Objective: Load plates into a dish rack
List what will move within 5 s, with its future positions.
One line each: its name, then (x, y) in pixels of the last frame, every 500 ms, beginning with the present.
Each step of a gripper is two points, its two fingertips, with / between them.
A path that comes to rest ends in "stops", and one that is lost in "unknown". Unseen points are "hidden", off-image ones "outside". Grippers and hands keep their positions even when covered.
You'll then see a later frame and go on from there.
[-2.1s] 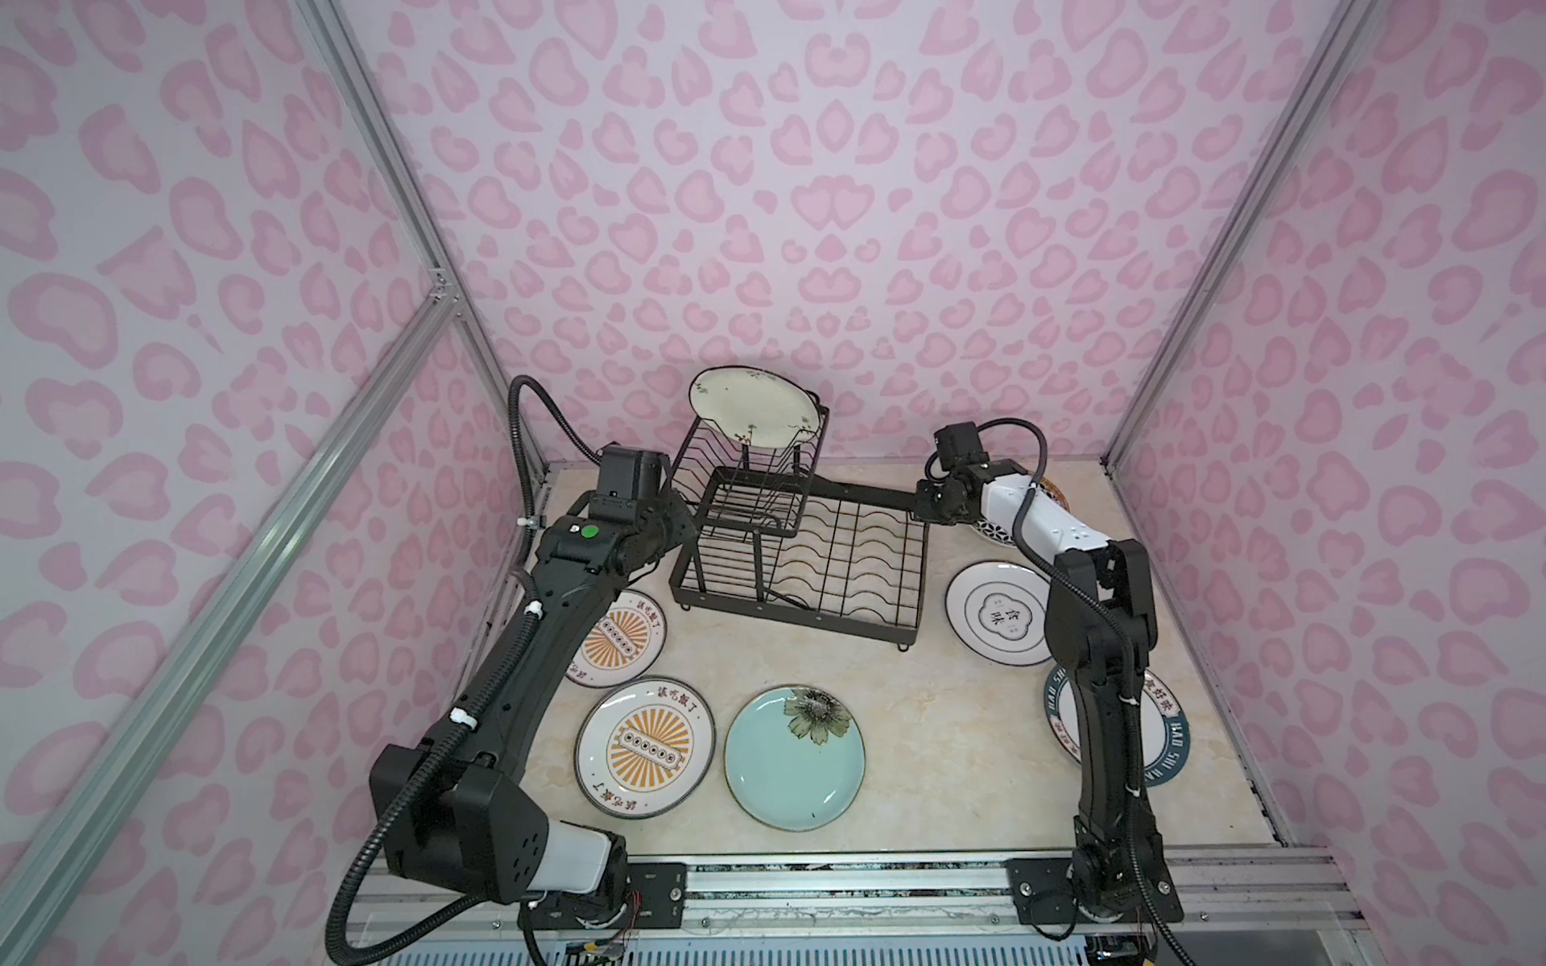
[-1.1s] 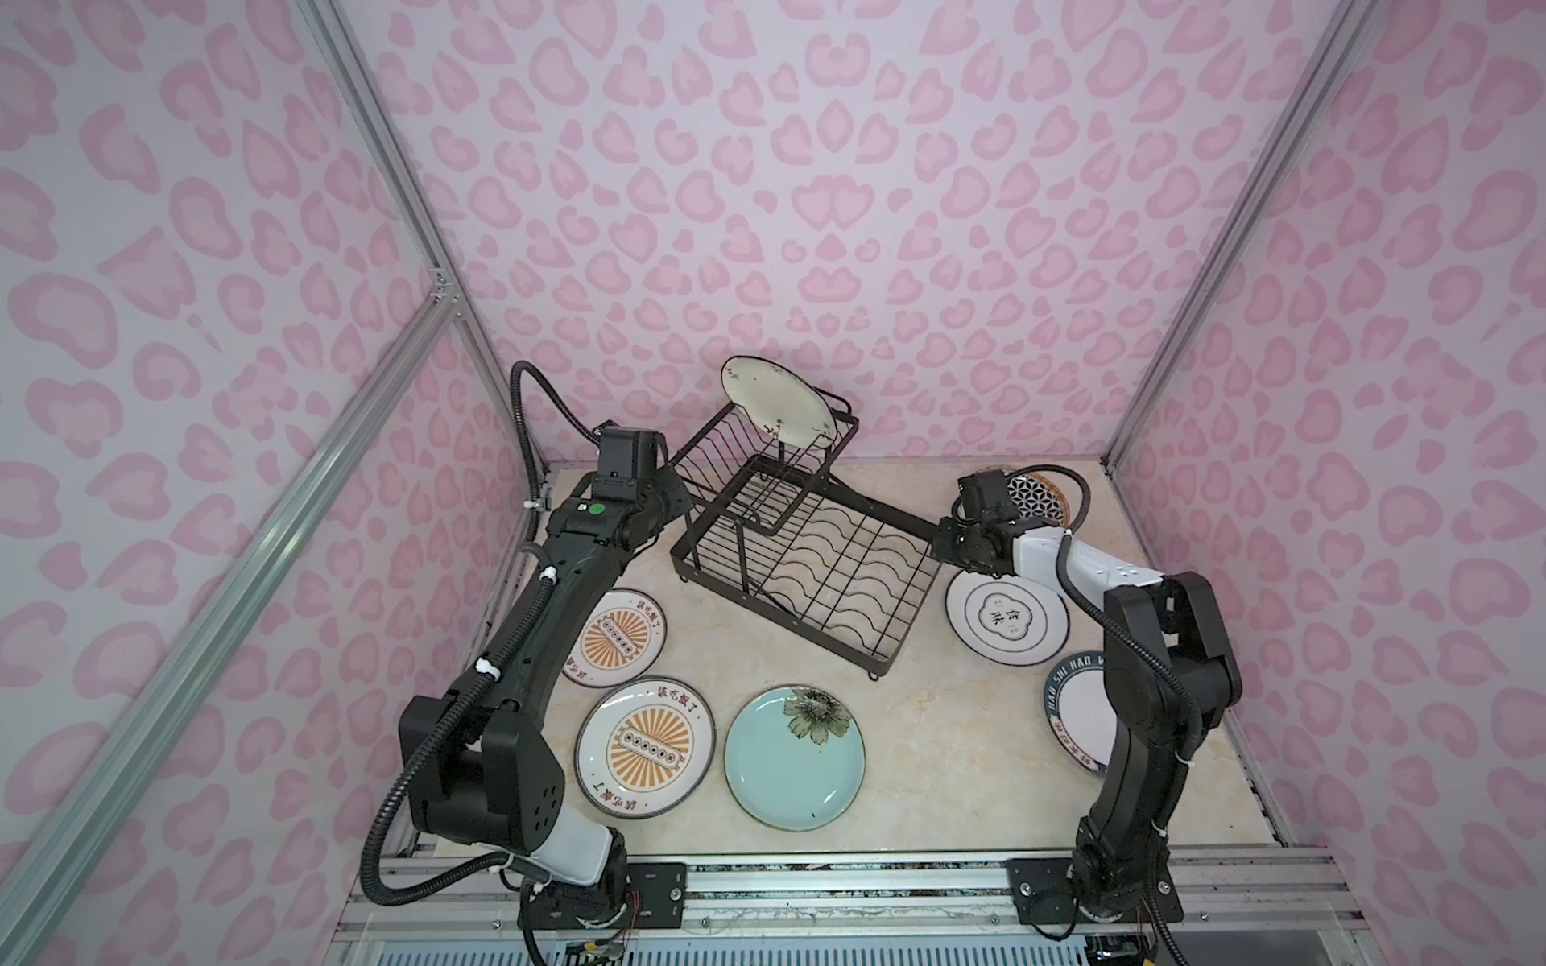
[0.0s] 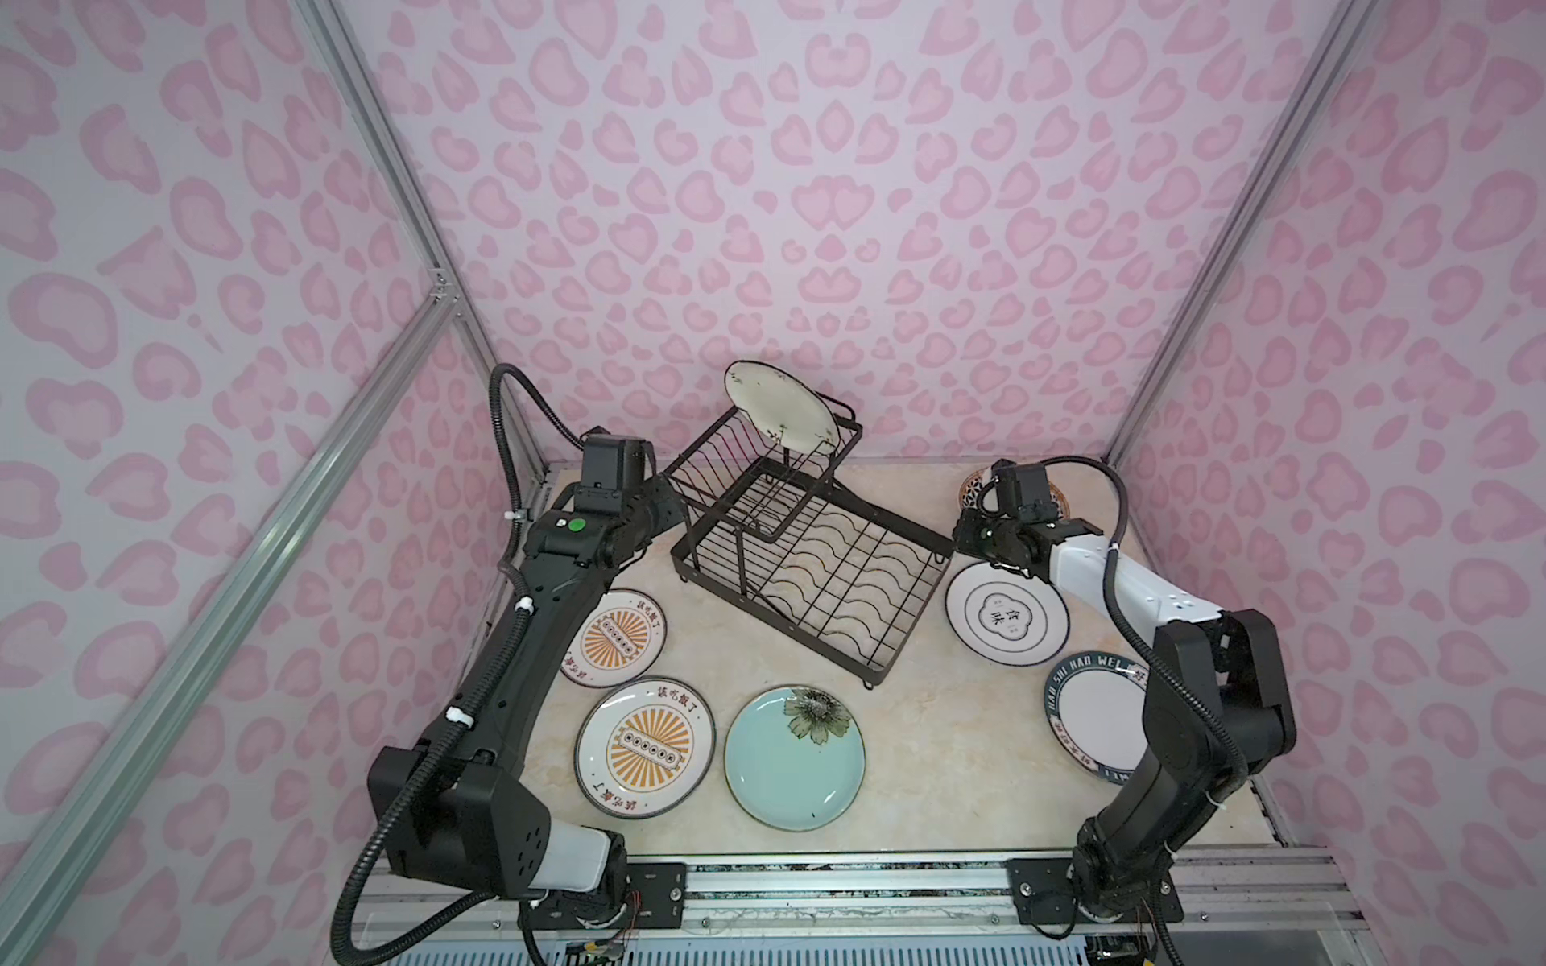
mint green flower plate: (795, 756) (795, 756) (795, 756) (795, 756) (795, 756) (795, 756) (795, 756) (795, 754) (803, 760) (811, 754) (824, 737)
robot's left gripper: (642, 511)/(673, 494) (638, 532)/(670, 515) (684, 620)/(714, 609) (714, 716)/(744, 706) (725, 769)/(754, 757) (717, 786)/(746, 773) (728, 785)/(751, 775) (734, 785)/(750, 778) (740, 777)/(753, 771) (740, 770)/(757, 762) (758, 749)/(760, 748)
robot's right gripper: (956, 533)/(966, 536) (985, 544)/(995, 548) (983, 602)/(994, 606) (930, 679)/(941, 681) (883, 724)/(894, 726) (853, 738)/(864, 739) (852, 737)/(863, 739) (845, 732)/(856, 732) (860, 744)/(869, 746) (897, 733)/(907, 737) (921, 717)/(932, 723)

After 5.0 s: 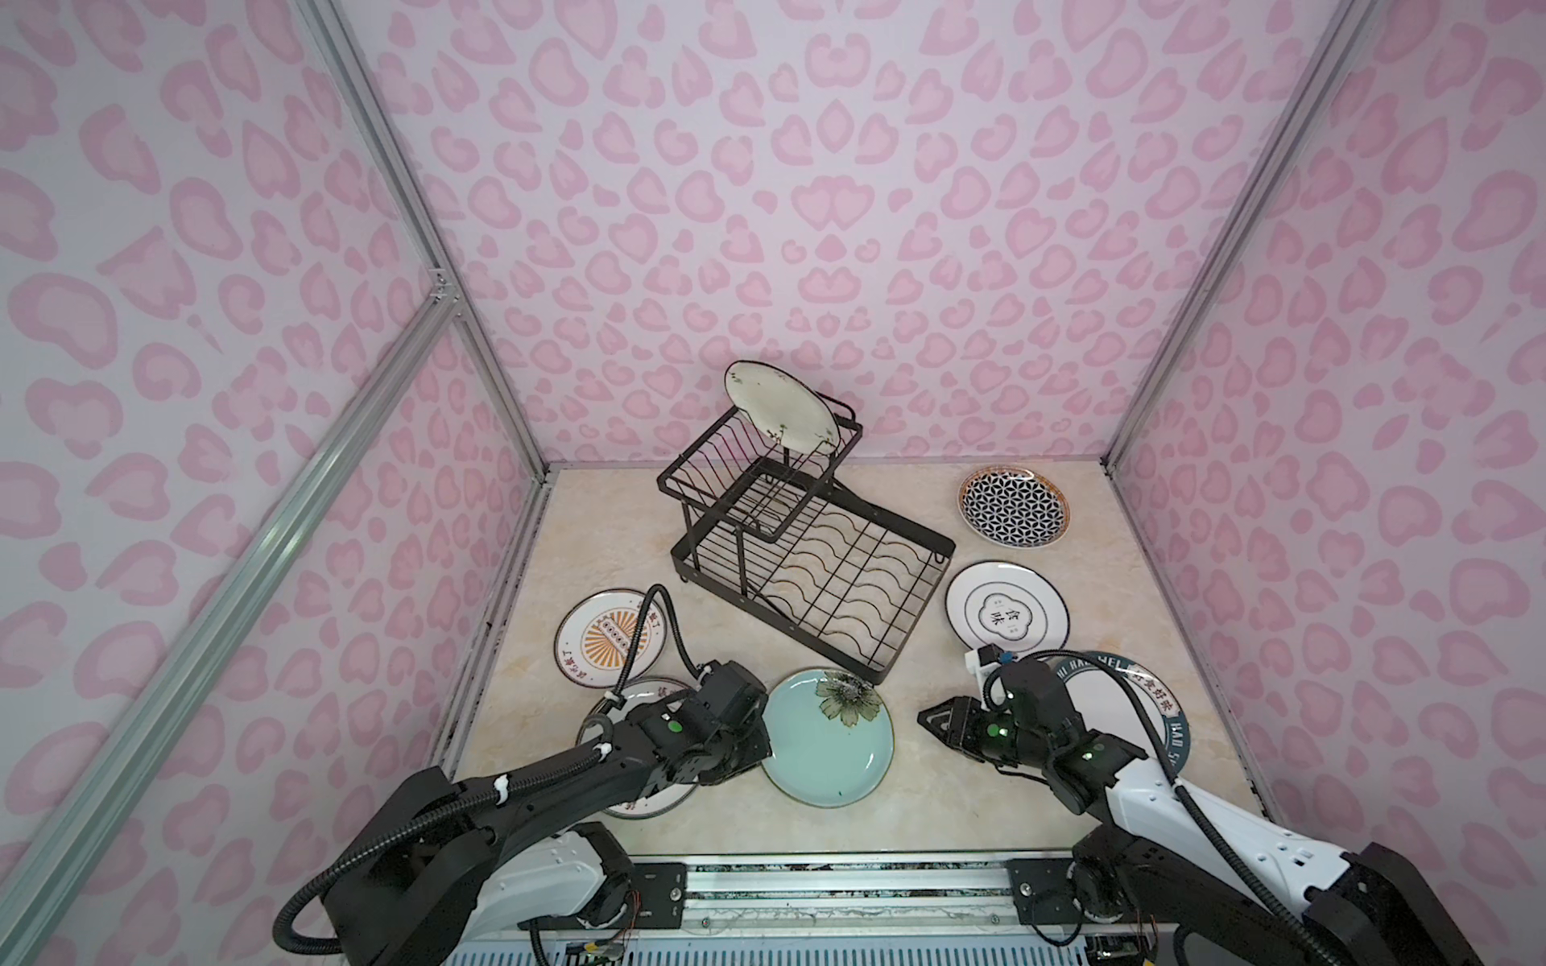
mint green flower plate: (824, 737) (824, 737) (824, 737) (824, 737) (824, 737) (821, 729) (819, 729) (819, 724) (829, 698) (839, 672) (852, 646)
robot's left gripper: (758, 750)/(760, 749) (751, 749)/(762, 746) (738, 761)/(765, 752) (759, 742)/(784, 733) (764, 737)/(787, 728) (763, 741)/(787, 731) (770, 731)/(782, 726) (770, 723)/(778, 719) (762, 726)/(770, 722) (773, 697)/(779, 694) (804, 642)/(810, 639)
robot's right gripper: (919, 718)/(931, 724) (918, 721)/(930, 727) (896, 731)/(910, 738) (881, 736)/(892, 742) (877, 741)/(878, 742) (874, 739)/(875, 740) (871, 741)/(872, 742) (869, 735)/(870, 736) (869, 715)/(871, 716) (881, 682)/(882, 683) (910, 650)/(911, 651)

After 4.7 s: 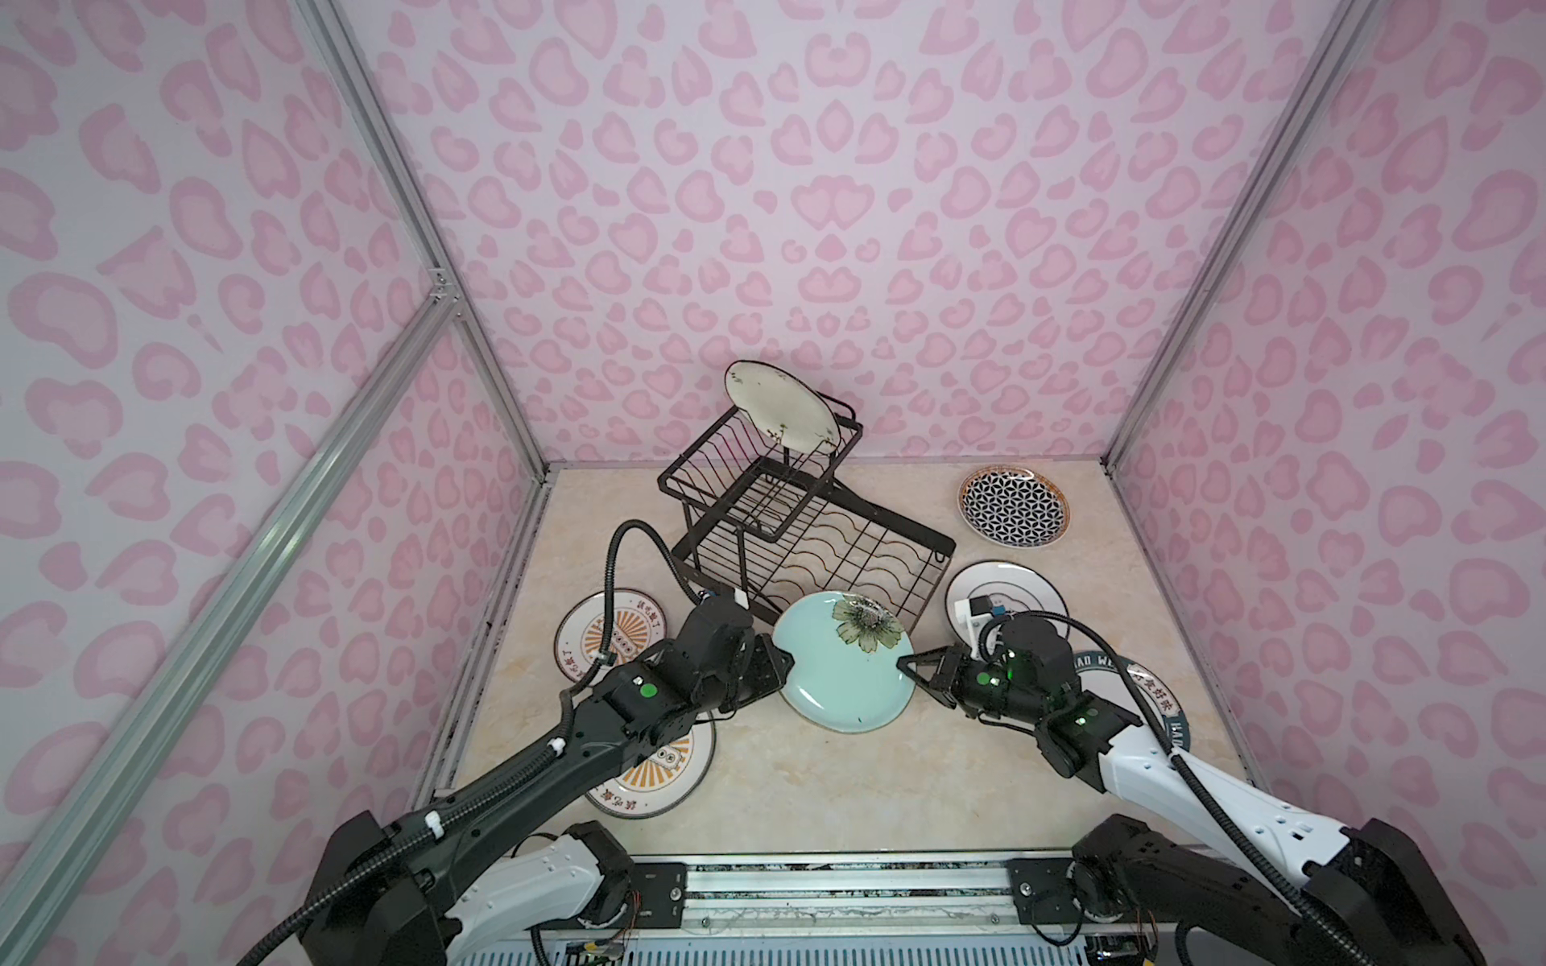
mint green flower plate: (843, 662) (858, 635) (858, 618) (864, 598) (868, 595) (871, 596) (873, 591) (874, 582) (895, 574) (917, 564) (934, 549)
robot's left gripper: (788, 667)/(794, 663) (808, 640)/(818, 635) (823, 627)/(835, 620) (834, 600)/(840, 597) (838, 593)/(843, 590) (838, 594)/(843, 591) (840, 592)/(844, 589) (842, 586)/(847, 582) (831, 585)/(845, 577) (757, 562)/(779, 551) (705, 551)/(728, 537)
robot's right gripper: (897, 663)/(898, 664) (912, 640)/(912, 641) (911, 625)/(911, 626) (914, 610)/(915, 612) (914, 588)/(919, 602) (911, 581)/(915, 596) (900, 594)/(902, 602) (903, 586)/(903, 589) (928, 583)/(929, 586) (954, 560)/(955, 563) (970, 545)/(972, 548)

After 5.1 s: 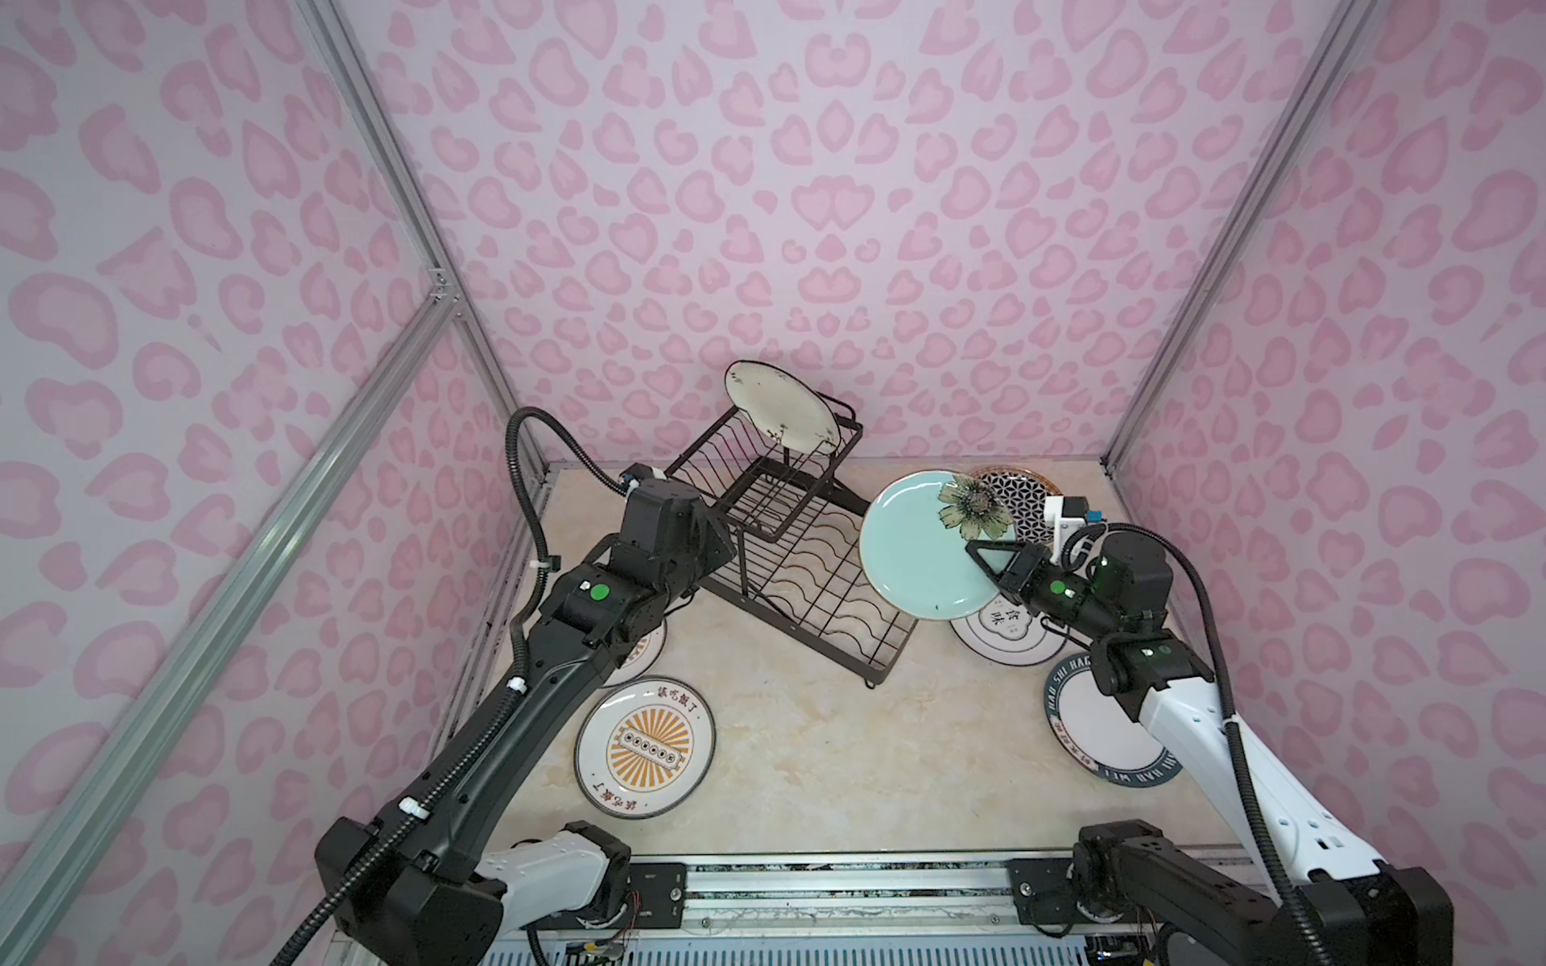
mint green flower plate: (937, 546) (937, 549) (937, 558) (944, 546) (951, 495) (938, 418) (909, 377) (879, 361) (857, 364) (842, 377) (833, 385)
robot's left gripper: (704, 539)/(727, 524) (699, 497)/(722, 481) (703, 493)/(722, 480) (701, 485)/(709, 479) (694, 481)/(702, 477) (687, 465)/(693, 463) (699, 449)/(699, 449) (699, 453)/(705, 452) (695, 454)/(713, 451) stops
robot's right gripper: (970, 545)/(972, 548) (969, 551)/(971, 554) (970, 559)/(972, 561) (979, 553)/(981, 556) (988, 498)/(990, 501) (978, 417)/(982, 419) (929, 367)/(934, 368) (911, 353)/(916, 353) (881, 355)/(887, 354) (866, 362)/(872, 360) (851, 369)/(857, 366)

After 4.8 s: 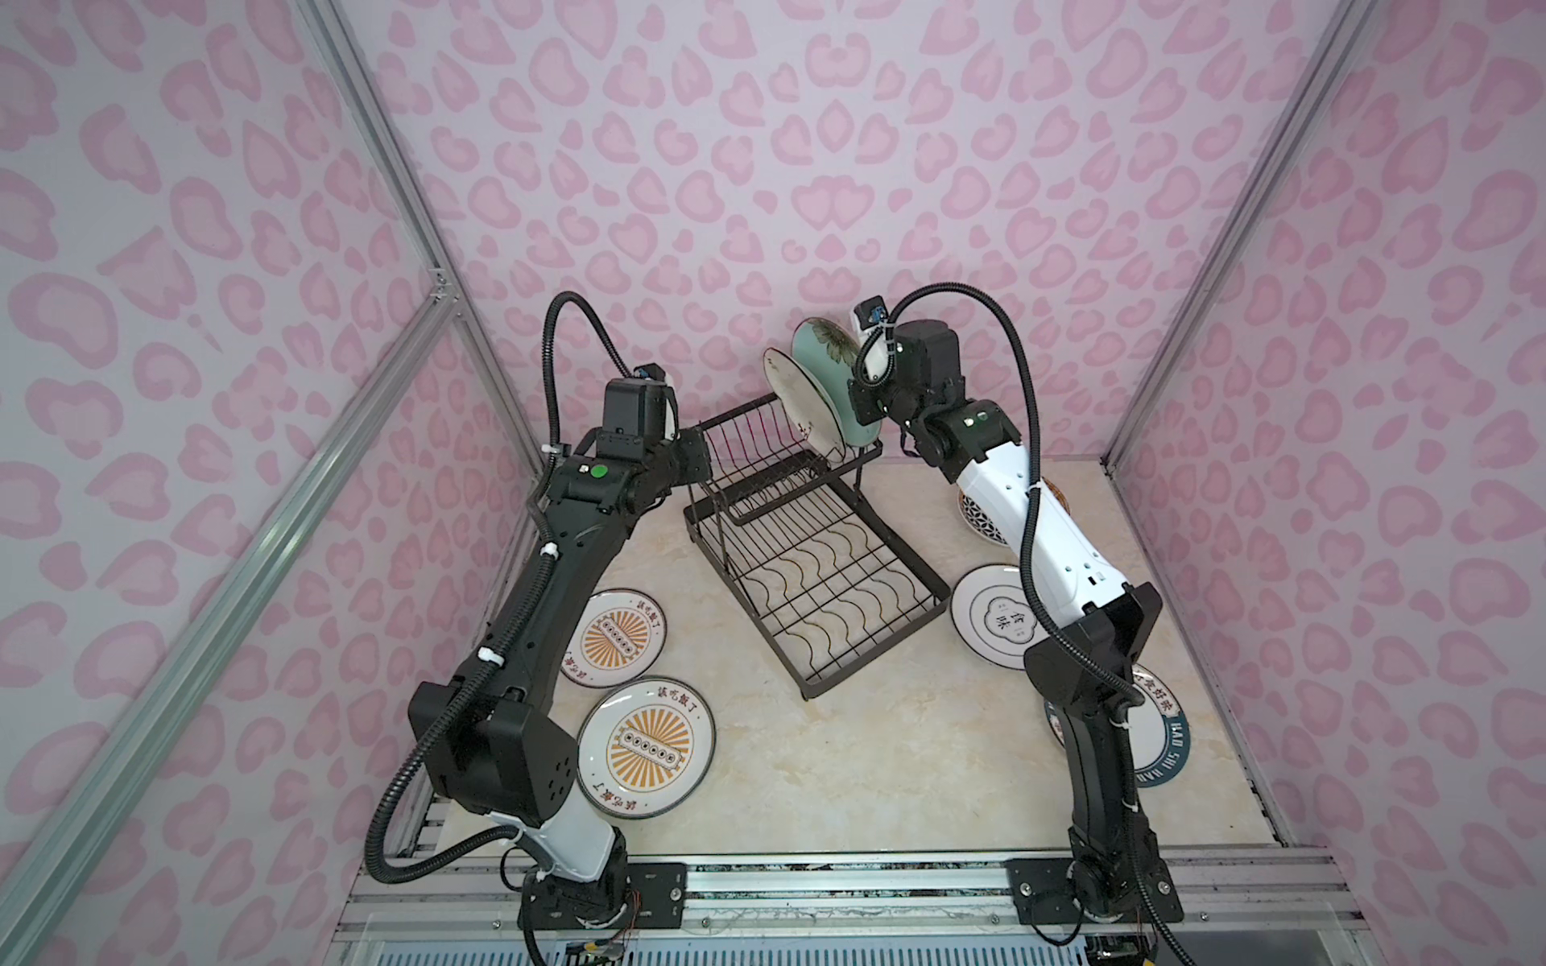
robot's left gripper: (686, 450)/(706, 446) (689, 464)/(708, 460) (694, 469)/(712, 464) (696, 468)/(715, 463) (695, 465)/(713, 461) (689, 458)/(708, 453) (650, 508)/(674, 499) (636, 626)/(658, 613) (631, 718)/(653, 702) (645, 761)/(667, 747) (662, 776)/(684, 763)
robot's right gripper: (855, 367)/(861, 365) (844, 377)/(850, 374) (840, 381)/(846, 378) (837, 361)/(855, 354) (845, 348)/(868, 340) (857, 344)/(881, 337) (902, 381)/(929, 375) (905, 464)/(927, 462) (887, 514)/(907, 513) (827, 603)/(843, 601) (763, 682)/(779, 680)

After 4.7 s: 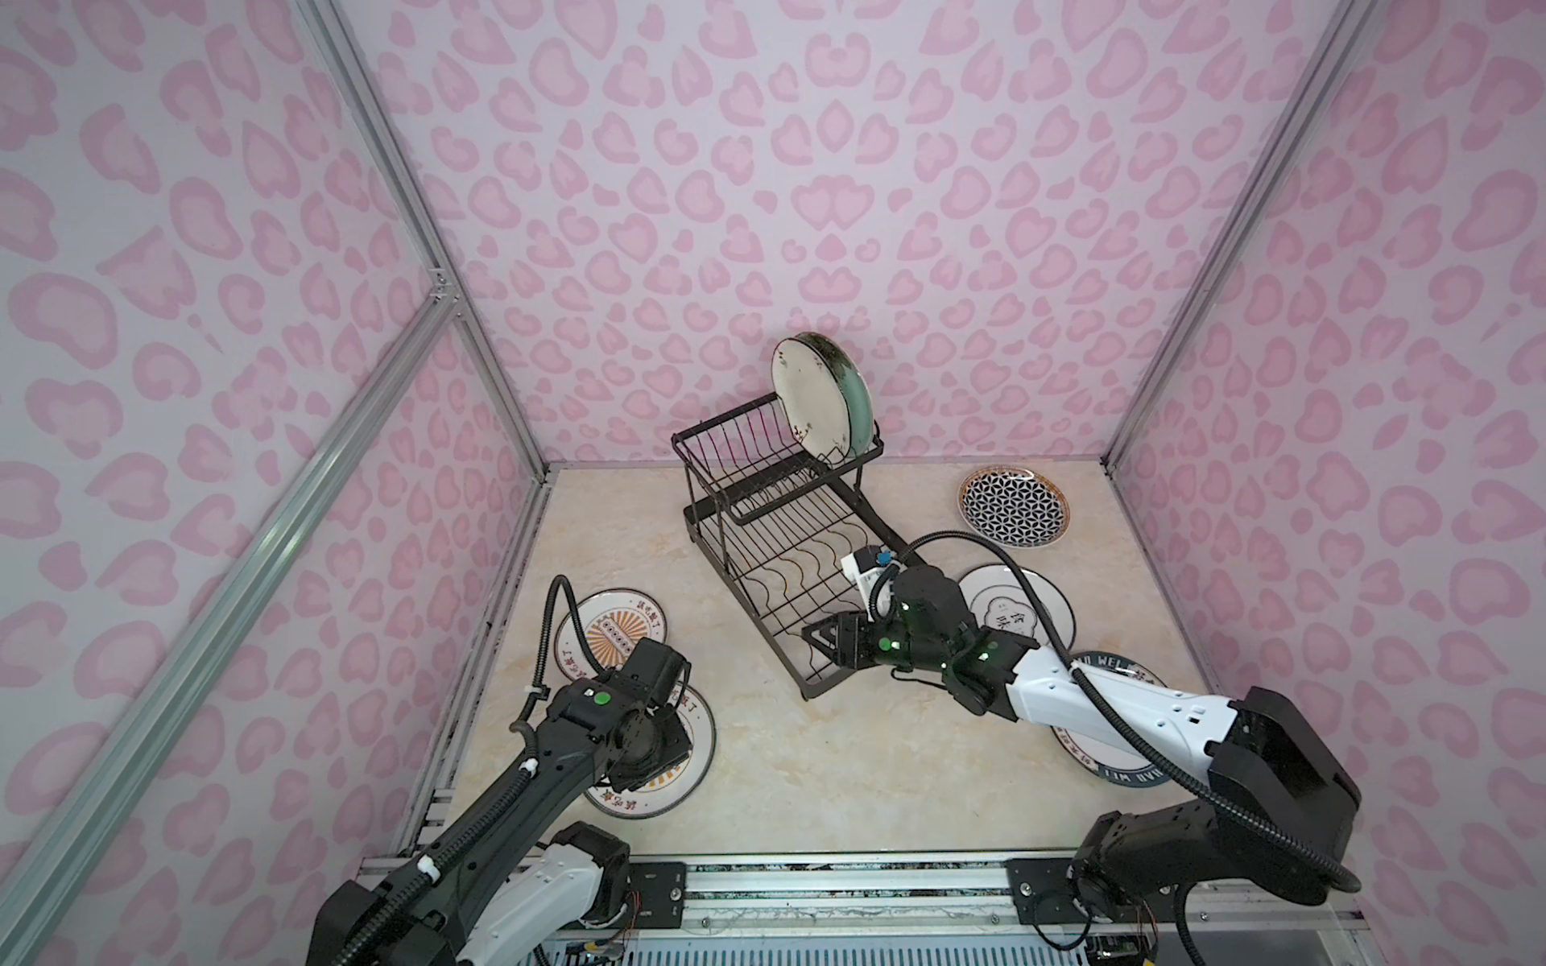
orange sunburst plate: (645, 746) (645, 746) (645, 746) (651, 740) (661, 730) (674, 717) (696, 694) (718, 671) (738, 654) (757, 638) (773, 624)
robot's left gripper: (653, 767)/(676, 753) (658, 784)/(680, 771) (657, 783)/(678, 768) (660, 780)/(681, 764) (662, 773)/(683, 757) (662, 759)/(683, 744) (665, 731)/(687, 716) (647, 686)/(671, 672) (673, 642)/(699, 631) (707, 639)/(729, 630) (723, 629)/(741, 621)
robot's right gripper: (803, 632)/(819, 631) (743, 705)/(759, 703) (715, 737)/(732, 735) (704, 741)/(717, 742) (707, 734)/(708, 734) (732, 708)/(733, 708) (744, 694)/(745, 694) (770, 666)/(770, 666) (820, 641)/(821, 641) (836, 634)/(836, 635) (828, 624)/(828, 624)

